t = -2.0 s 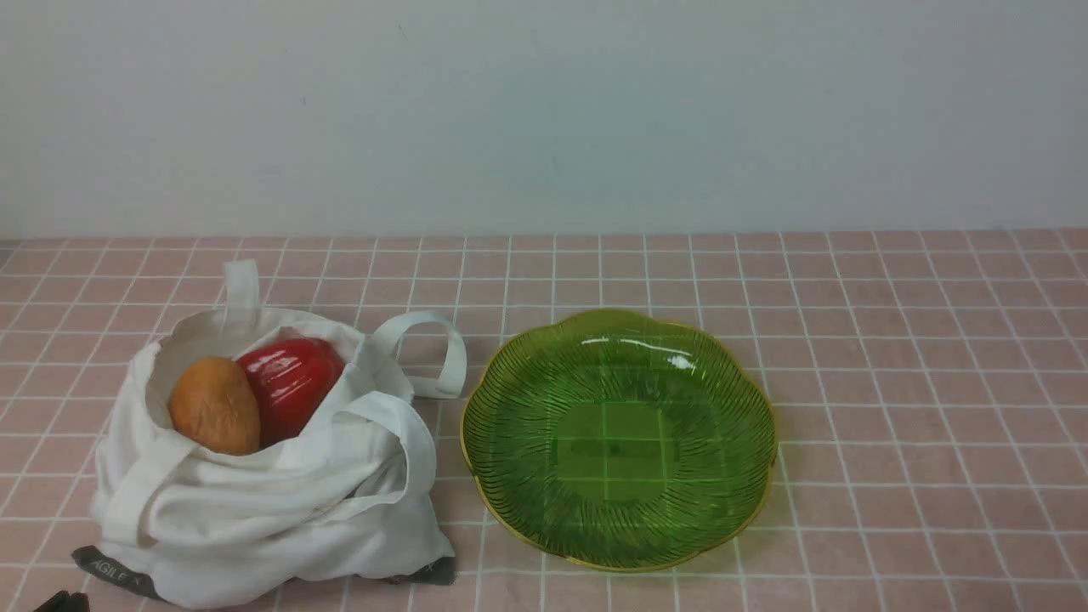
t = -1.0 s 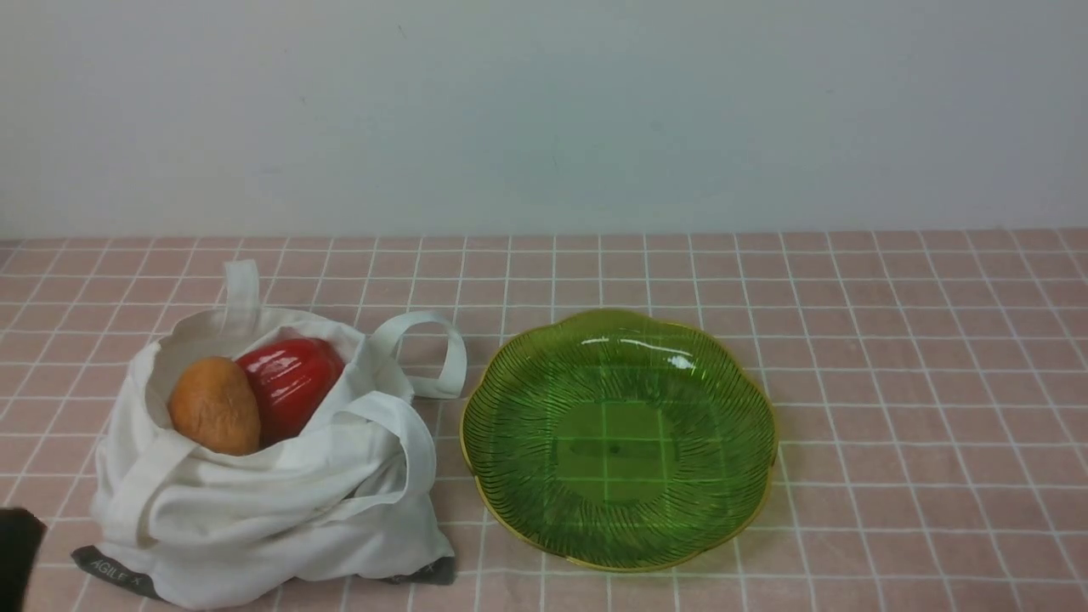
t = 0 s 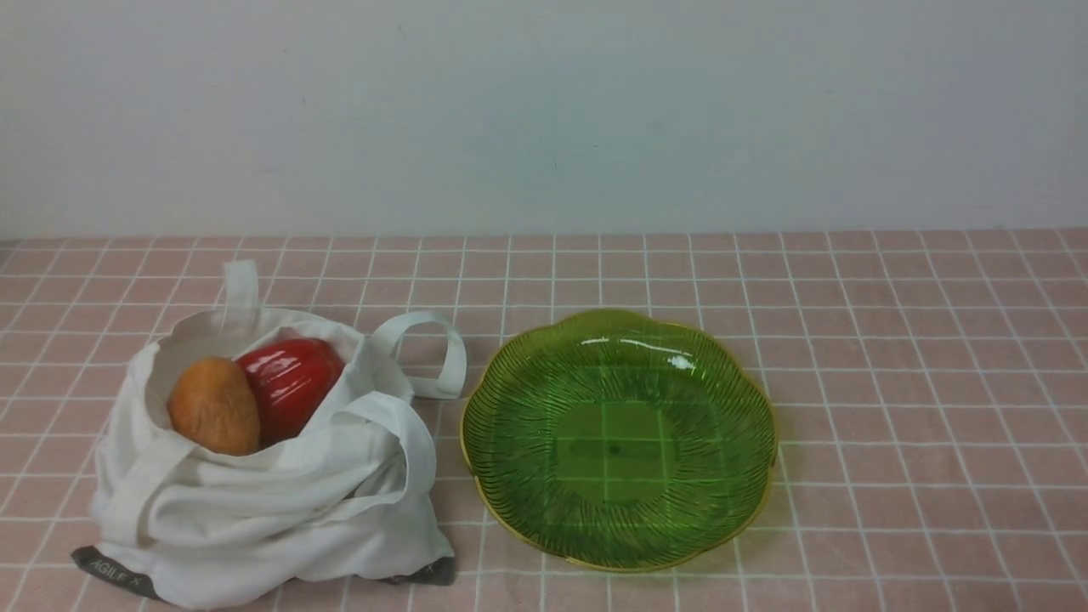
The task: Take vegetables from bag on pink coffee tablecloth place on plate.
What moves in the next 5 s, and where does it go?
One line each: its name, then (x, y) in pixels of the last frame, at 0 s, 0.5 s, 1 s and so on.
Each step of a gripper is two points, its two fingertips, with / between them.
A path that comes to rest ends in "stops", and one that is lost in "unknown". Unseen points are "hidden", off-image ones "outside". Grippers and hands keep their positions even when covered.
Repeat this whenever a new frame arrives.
brown potato: (214, 410) (214, 410) (213, 410) (207, 411) (202, 413) (226, 351) (219, 293) (53, 315) (109, 373) (170, 414) (184, 451)
white cloth bag: (267, 462) (267, 462) (267, 463) (265, 464) (264, 466) (298, 430) (307, 398) (186, 413) (185, 414) (196, 424) (193, 439)
red bell pepper: (289, 389) (289, 389) (289, 389) (286, 389) (284, 389) (326, 389) (342, 393) (219, 411) (210, 398) (215, 399) (214, 408)
robot's left gripper: outside (178, 371)/(178, 371) (193, 354)/(195, 354) (188, 351)/(262, 364) (188, 401)/(255, 415) (227, 211)/(304, 229) (136, 228)/(218, 257) outside/(52, 282) (70, 321)/(156, 325) (150, 377)/(226, 376) (159, 414)/(241, 410)

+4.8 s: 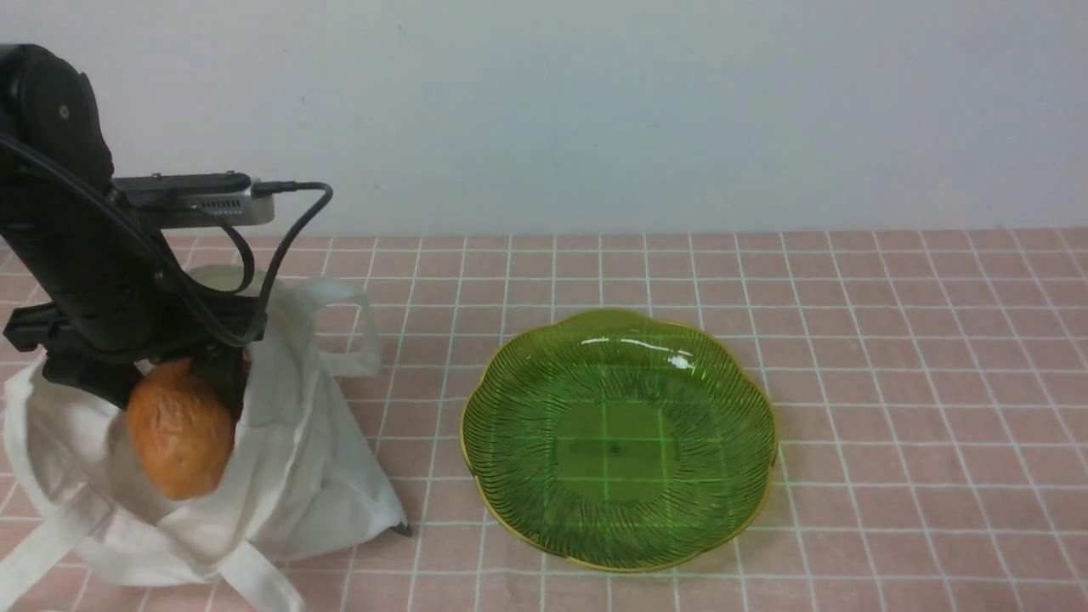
brown potato: (180, 430) (189, 483) (394, 435) (600, 388) (595, 408) (590, 428) stops
robot's left gripper: (152, 402)/(235, 398) (169, 454)/(242, 452) (166, 267)/(246, 265) (591, 323)/(656, 343) (583, 392)/(664, 419) (511, 199)/(516, 201) (354, 276)/(354, 276) (176, 370)/(176, 370) outside (62, 604)/(62, 604) outside

